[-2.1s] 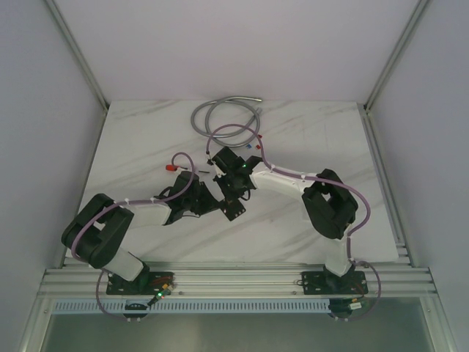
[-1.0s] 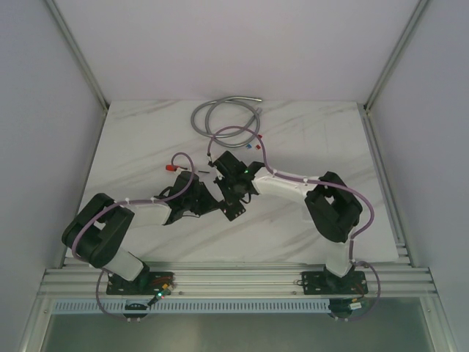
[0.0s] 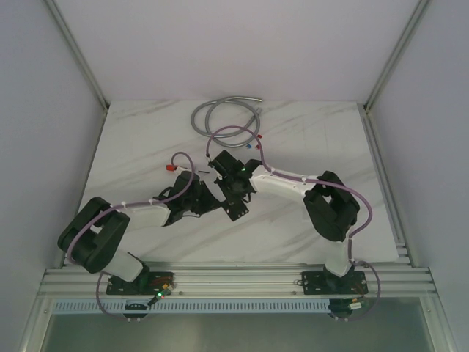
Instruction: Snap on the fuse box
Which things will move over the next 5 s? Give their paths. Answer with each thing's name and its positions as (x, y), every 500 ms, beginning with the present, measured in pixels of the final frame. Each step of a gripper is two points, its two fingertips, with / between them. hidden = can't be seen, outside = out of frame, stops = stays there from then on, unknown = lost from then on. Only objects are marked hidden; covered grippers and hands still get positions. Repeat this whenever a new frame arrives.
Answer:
yellow blade fuse: hidden hidden (182, 203) (182, 203) hidden hidden hidden hidden (193, 202) (193, 202) (196, 204)
robot's left gripper: (218, 205)/(221, 204) (209, 201)/(217, 198) (183, 192)/(194, 188) (173, 201)/(185, 198) (179, 202)/(187, 200) (179, 206)/(188, 204) (179, 205)/(189, 203) (190, 203)/(201, 201) (188, 194)/(201, 195) (188, 197)/(200, 201) (199, 201)/(208, 202)
robot's right gripper: (232, 202)/(232, 202) (232, 200)/(240, 195) (240, 195)/(260, 186) (242, 196)/(263, 188) stops

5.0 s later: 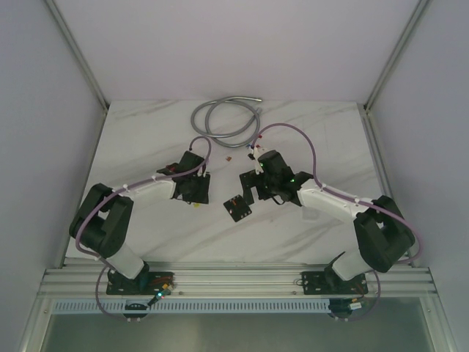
robot's left gripper: (199, 201)/(208, 202) (191, 203)/(203, 201) (185, 211)/(197, 207) (188, 210)/(198, 206) (188, 209)/(197, 206) (191, 209)/(196, 207) (210, 199)/(215, 198) (224, 189)/(229, 187) (232, 184)/(237, 182) (236, 186)/(239, 183) (238, 186)/(241, 182)
robot's right gripper: (245, 197)/(266, 188) (244, 196)/(265, 188) (244, 197)/(265, 188) (244, 197)/(265, 188) (245, 197)/(266, 189) (245, 197)/(266, 188) (246, 196)/(267, 187) (244, 198)/(264, 192) (241, 192)/(256, 189) (239, 185)/(248, 184) (239, 186)/(244, 185)

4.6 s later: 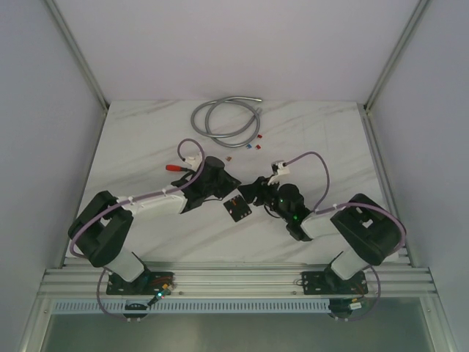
yellow blade fuse: hidden hidden hidden hidden (221, 186) (221, 186) hidden hidden hidden hidden (251, 185)
robot's left gripper: (236, 185)/(240, 182) (239, 185)/(241, 182) (240, 185)/(242, 181) (232, 186)/(237, 180) (192, 197)/(204, 187) (177, 203)/(195, 190) (177, 204)/(195, 192) (178, 204)/(197, 193) (180, 204)/(198, 193) (183, 203)/(201, 193) (194, 199)/(211, 192)
robot's right gripper: (239, 186)/(246, 185) (239, 185)/(245, 184) (242, 184)/(244, 183) (240, 184)/(247, 182) (225, 181)/(237, 174) (219, 185)/(229, 175) (218, 187)/(226, 179) (217, 187)/(222, 182) (218, 186)/(222, 183) (234, 176)/(238, 174) (249, 184)/(255, 183)

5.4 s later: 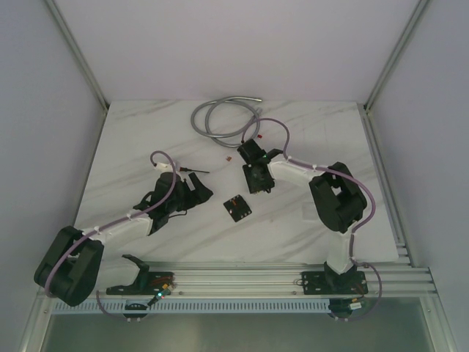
yellow blade fuse: (258, 191) (257, 190) (256, 190) (254, 186) hidden hidden hidden (229, 177) (234, 189) (236, 192) (236, 192)
robot's left gripper: (195, 199)/(211, 192) (195, 199)/(212, 192) (195, 199)/(212, 193) (206, 196)/(221, 192) (224, 188)/(236, 189) (231, 182)/(238, 183) (234, 182)/(234, 182) (229, 179)/(229, 179) (234, 192)/(234, 192) (237, 195)/(237, 195) (238, 195)/(238, 195)
robot's right gripper: (255, 192)/(264, 189) (252, 189)/(261, 186) (253, 189)/(259, 187) (251, 185)/(256, 184) (241, 173)/(246, 173) (234, 177)/(239, 178) (233, 179)/(237, 179) (236, 175)/(245, 172) (237, 186)/(240, 178) (237, 193)/(238, 187) (237, 194)/(237, 192)

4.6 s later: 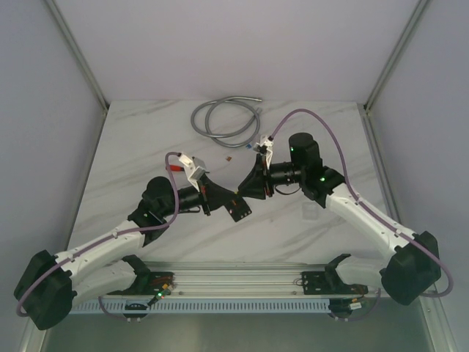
robot's left gripper: (237, 194)/(237, 194) (238, 195)/(238, 195) (226, 187)/(230, 191) (201, 189)/(214, 188) (202, 199)/(217, 196) (203, 200)/(218, 197) stops
robot's right gripper: (237, 193)/(238, 188) (237, 194)/(237, 192) (240, 188)/(241, 187) (239, 198)/(240, 197) (236, 197)/(237, 196) (237, 198)/(238, 197) (237, 199)/(239, 198) (237, 199)/(238, 198) (235, 200)/(239, 198) (235, 195)/(238, 194) (235, 199)/(237, 198)

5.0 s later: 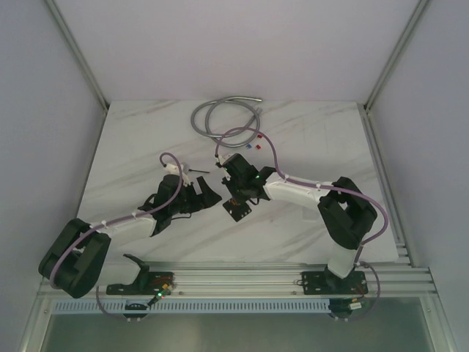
robot's left gripper: (204, 202)/(220, 197) (206, 205)/(222, 199) (207, 206)/(223, 199) (207, 207)/(223, 200) (207, 206)/(223, 198) (205, 201)/(221, 194) (197, 200)/(213, 192) stops
robot's right gripper: (235, 199)/(237, 198) (236, 199)/(237, 198) (235, 197)/(235, 197) (236, 198)/(236, 198) (235, 196)/(235, 196) (234, 189)/(240, 185) (231, 167)/(241, 162) (226, 162)/(236, 155) (226, 161)/(233, 156) (227, 159)/(231, 156) (243, 171)/(245, 169)

